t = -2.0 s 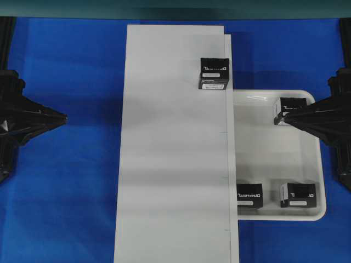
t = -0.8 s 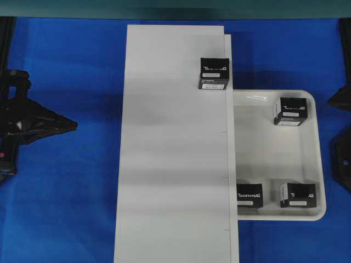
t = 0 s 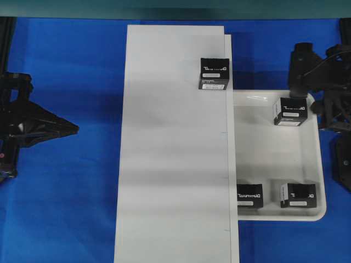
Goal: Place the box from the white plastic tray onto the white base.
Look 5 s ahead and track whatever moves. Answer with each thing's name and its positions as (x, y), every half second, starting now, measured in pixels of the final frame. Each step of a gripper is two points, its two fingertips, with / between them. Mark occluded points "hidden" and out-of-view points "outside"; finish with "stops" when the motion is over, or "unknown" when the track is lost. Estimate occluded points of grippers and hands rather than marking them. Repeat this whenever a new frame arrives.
black box with white label: (290, 111) (290, 111) (290, 111) (290, 112) (294, 112) (306, 109) (288, 107) (244, 112) (225, 115) (215, 117) (215, 117)
robot's left gripper: (64, 121)/(64, 122) (64, 122)/(64, 122) (67, 125)/(67, 125) (67, 125)/(67, 125) (67, 125)/(67, 125) (67, 124)/(67, 124) (66, 124)/(66, 124) (66, 125)/(66, 125) (66, 125)/(66, 125) (66, 126)/(66, 126) (65, 129)/(65, 129)
robot's right gripper: (309, 115)/(311, 90) (297, 127)/(300, 90) (288, 128)/(290, 93) (288, 130)/(289, 97) (290, 130)/(292, 109) (308, 124)/(310, 100) (290, 124)/(292, 98) (244, 129)/(246, 103) (219, 133)/(221, 109) (211, 133)/(212, 109) (211, 132)/(212, 108)

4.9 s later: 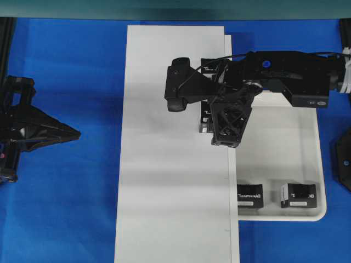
robot's left gripper: (65, 128)/(65, 128) (65, 129)/(65, 129) (65, 130)/(65, 130) (65, 129)/(65, 129) (65, 129)/(65, 129) (65, 130)/(65, 130) (64, 130)/(64, 130) (62, 129)/(62, 129) (63, 126)/(63, 126) (52, 122)/(52, 122) (48, 121)/(48, 121)
robot's right gripper: (211, 132)/(212, 109) (211, 132)/(212, 108) (211, 132)/(212, 109) (211, 138)/(212, 104) (204, 140)/(206, 103) (206, 133)/(209, 95) (221, 114)/(226, 70) (246, 120)/(249, 73) (303, 124)/(304, 73) (324, 126)/(324, 76) (324, 127)/(323, 77)

